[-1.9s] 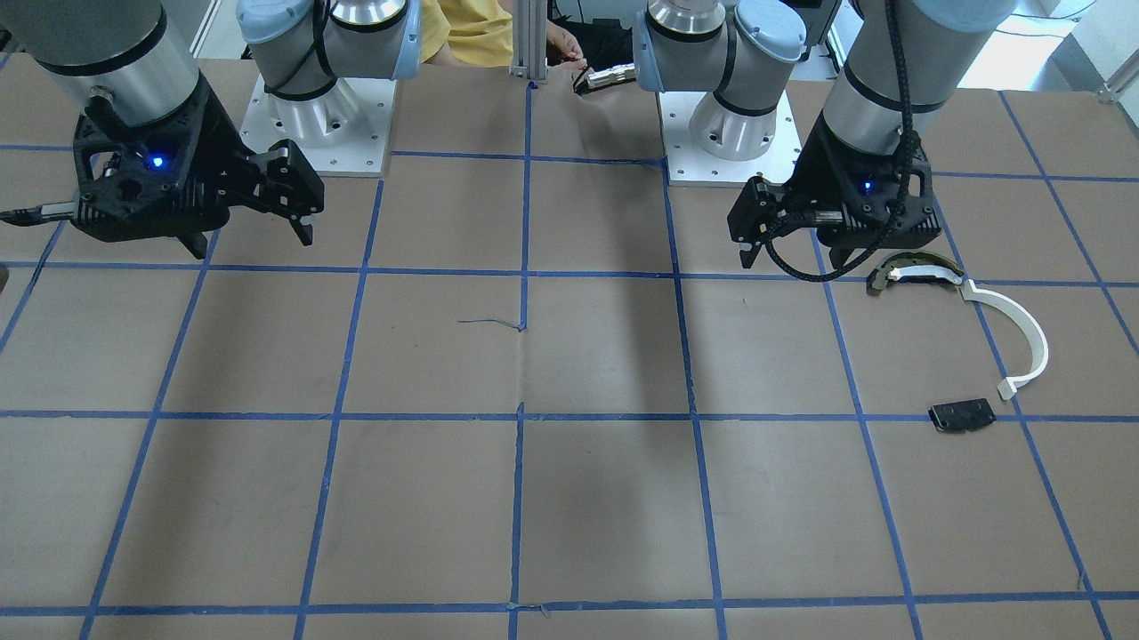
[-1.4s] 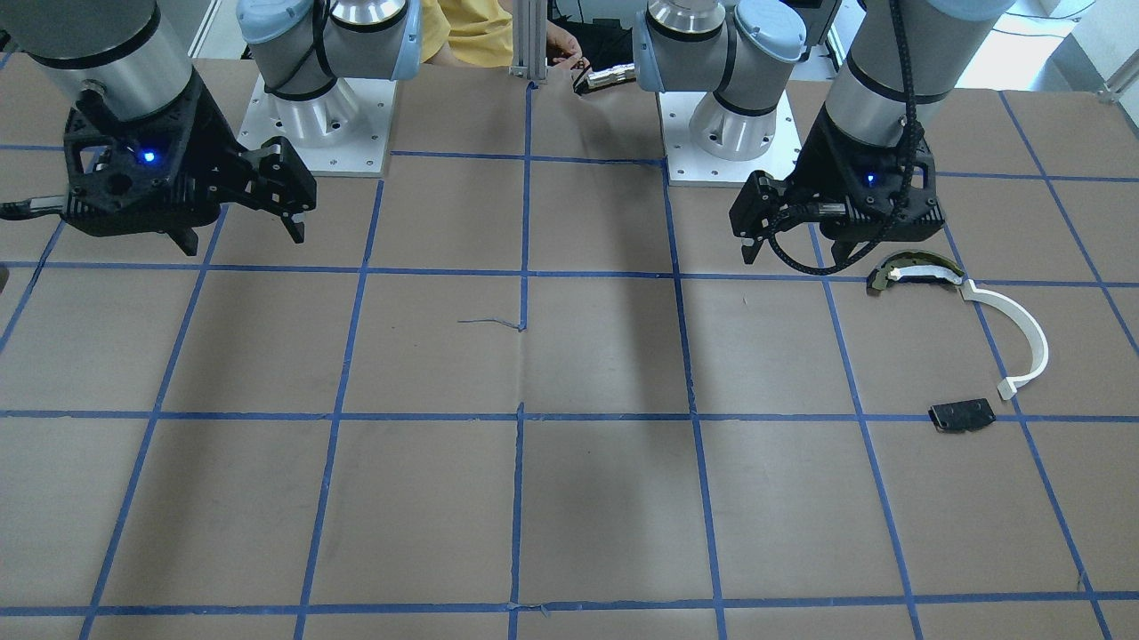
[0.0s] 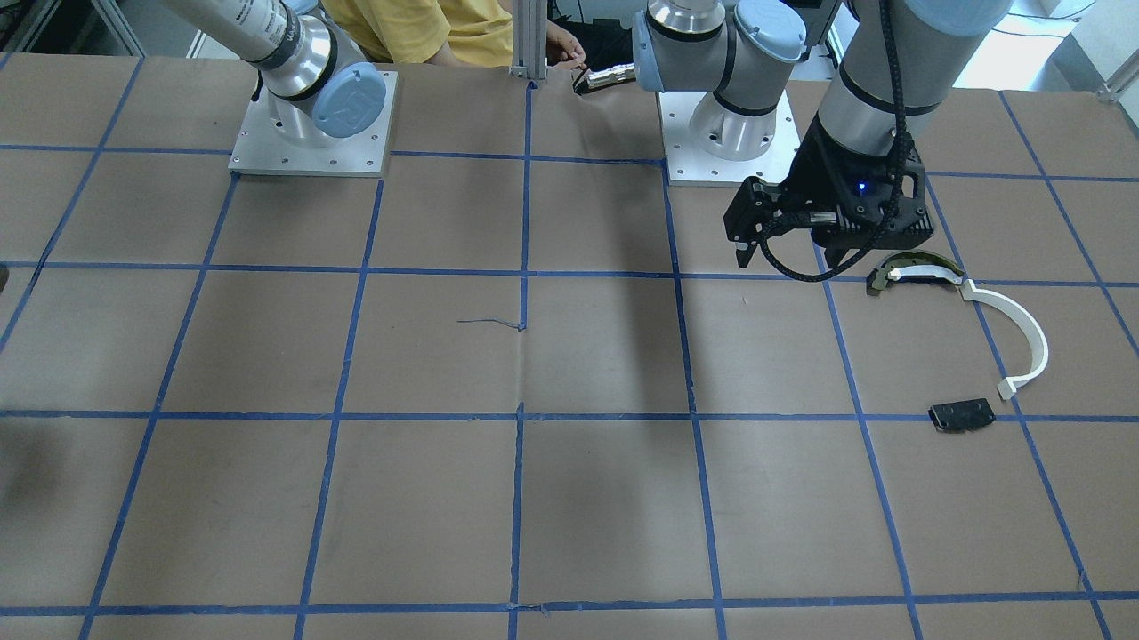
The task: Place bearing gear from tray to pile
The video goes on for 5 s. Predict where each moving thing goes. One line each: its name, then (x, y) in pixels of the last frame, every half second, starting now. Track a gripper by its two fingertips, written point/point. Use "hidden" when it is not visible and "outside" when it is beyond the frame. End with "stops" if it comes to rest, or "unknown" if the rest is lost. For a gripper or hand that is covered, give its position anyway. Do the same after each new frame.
robot's right gripper: outside outside outside outside outside outside outside outside (111, 427)/(88, 430) (483, 402)/(466, 403) (578, 356)/(560, 356)

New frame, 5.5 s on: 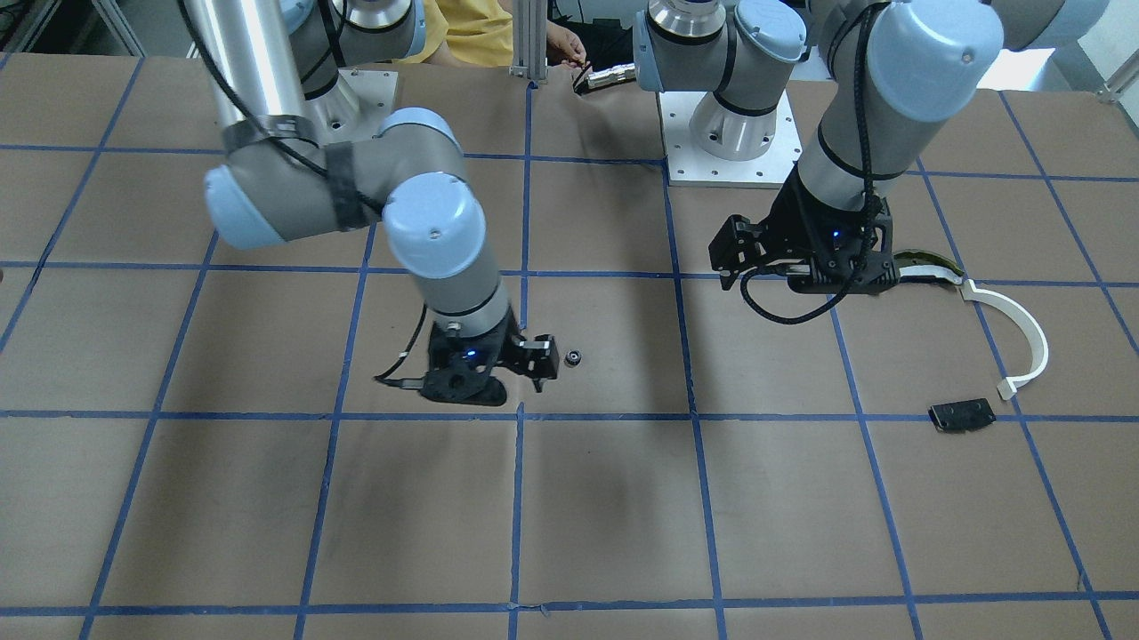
robot's left gripper: (799, 285)/(724, 285) (719, 335)/(649, 331) (627, 356)/(564, 348) (601, 359)/(543, 352) (598, 362)/(541, 355) (591, 360)/(550, 355) (582, 359)/(563, 357) (600, 370)/(580, 368) (726, 402)/(705, 405) (890, 392)/(870, 397) (976, 355)/(959, 358)
robot's right gripper: (535, 385)/(480, 382) (211, 422)/(129, 428) outside outside outside outside outside outside outside outside (69, 407)/(48, 411)

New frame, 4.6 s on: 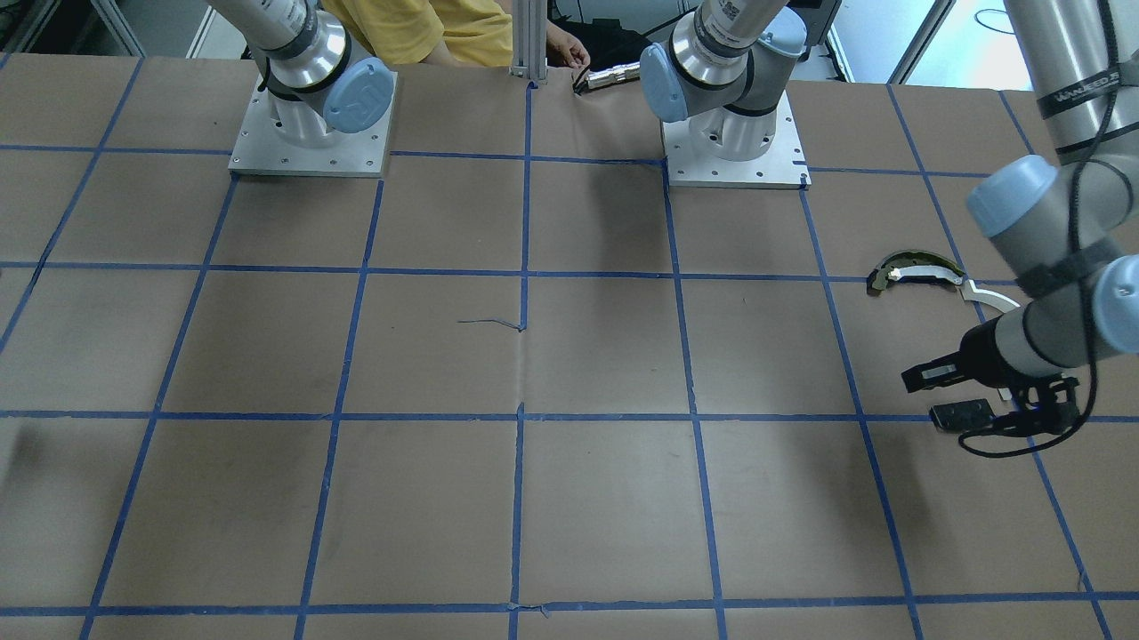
robot's left gripper: (924, 381)/(905, 385) (980, 351)/(963, 353) (969, 348)/(953, 349) (963, 348)/(944, 348) (980, 352)/(942, 351) (950, 395)/(885, 391) (770, 406)/(703, 404) (634, 386)/(570, 383) (606, 381)/(545, 380) (599, 383)/(546, 384) (580, 385)/(558, 385)
robot's right gripper: outside (161, 411)/(141, 414) (462, 388)/(445, 389) (566, 387)/(550, 386) (527, 385)/(475, 377) (334, 352)/(247, 348) (290, 249)/(191, 247) (287, 269)/(184, 268) (294, 256)/(193, 256) stops

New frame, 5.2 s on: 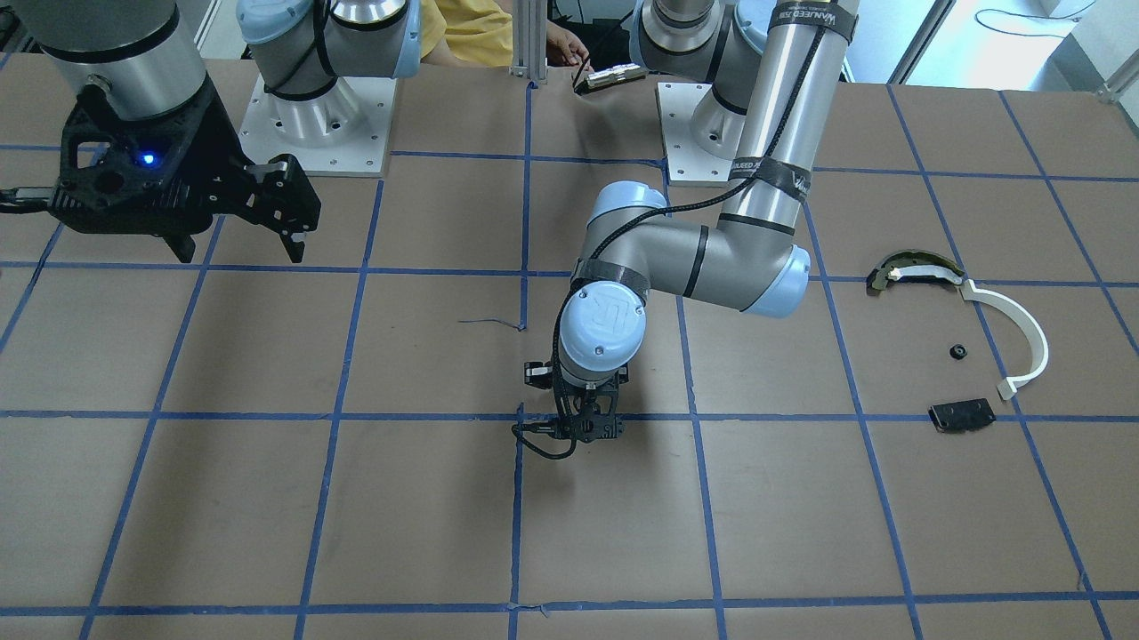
robot's left gripper: (577, 386)/(560, 386) (660, 414)/(644, 416) (888, 407)/(871, 409) (967, 355)/(953, 358) (949, 341)/(937, 344) (946, 342)/(934, 344) (950, 342)/(931, 346) (976, 344)/(931, 353) (990, 375)/(919, 378) (919, 332)/(833, 327) (850, 265)/(768, 261)

